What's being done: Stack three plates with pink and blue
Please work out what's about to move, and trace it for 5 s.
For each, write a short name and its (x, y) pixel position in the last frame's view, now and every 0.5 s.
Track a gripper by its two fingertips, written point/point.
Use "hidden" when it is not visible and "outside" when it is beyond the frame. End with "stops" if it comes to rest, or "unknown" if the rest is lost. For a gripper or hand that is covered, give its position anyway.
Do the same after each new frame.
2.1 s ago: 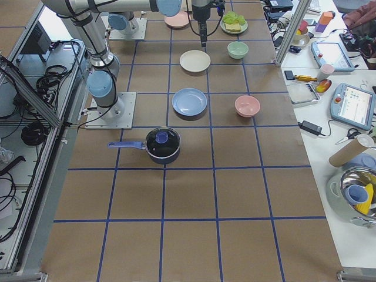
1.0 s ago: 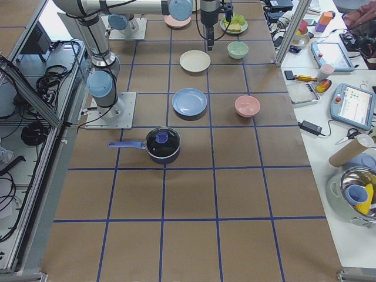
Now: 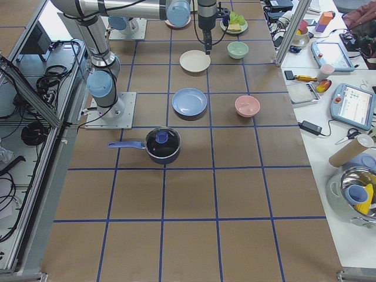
pink plate: (177, 19) (177, 19) (177, 19) (177, 19) (177, 19) (177, 19) (179, 19) (186, 19) (193, 21) (198, 33) (200, 43)
blue plate: (189, 102) (189, 102) (189, 102) (189, 102) (189, 102) (189, 102) (189, 102) (188, 101) (190, 99) (196, 96) (201, 92)
right gripper: (208, 55)/(208, 52) (205, 71)/(205, 69) (202, 88)/(202, 85) (197, 105)/(197, 102) (193, 116)/(193, 112) (191, 117)/(191, 113) (190, 117)/(190, 114) (190, 116)/(190, 114) (192, 114)/(192, 112) (199, 110)/(199, 108) (203, 106)/(203, 104)
left gripper: outside outside outside outside (184, 23)/(184, 21) (182, 26)/(182, 24) (182, 27)/(182, 26) (188, 26)/(188, 24) (193, 28)/(193, 26) (197, 40)/(197, 38) (199, 49)/(199, 47)

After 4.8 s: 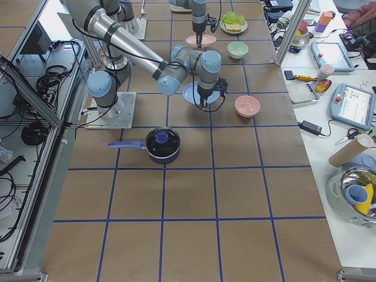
pink plate: (201, 41) (199, 48) (197, 55) (195, 61) stops
blue plate: (201, 93) (202, 91) (203, 89) (204, 85) (203, 75) (199, 64) (196, 58) stops
right gripper: (203, 107)/(203, 105) (204, 104)/(204, 103) (205, 102)/(205, 100) (204, 97)/(204, 95) (201, 86)/(201, 84) (196, 74)/(196, 72) (193, 68)/(193, 66) (193, 68)/(193, 66) (193, 69)/(193, 66) (195, 67)/(195, 64) (201, 62)/(201, 59)
left gripper: (199, 48)/(199, 46) (198, 52)/(198, 50) (197, 57)/(197, 55) (198, 55)/(198, 52) (208, 32)/(208, 29) outside outside outside outside outside outside

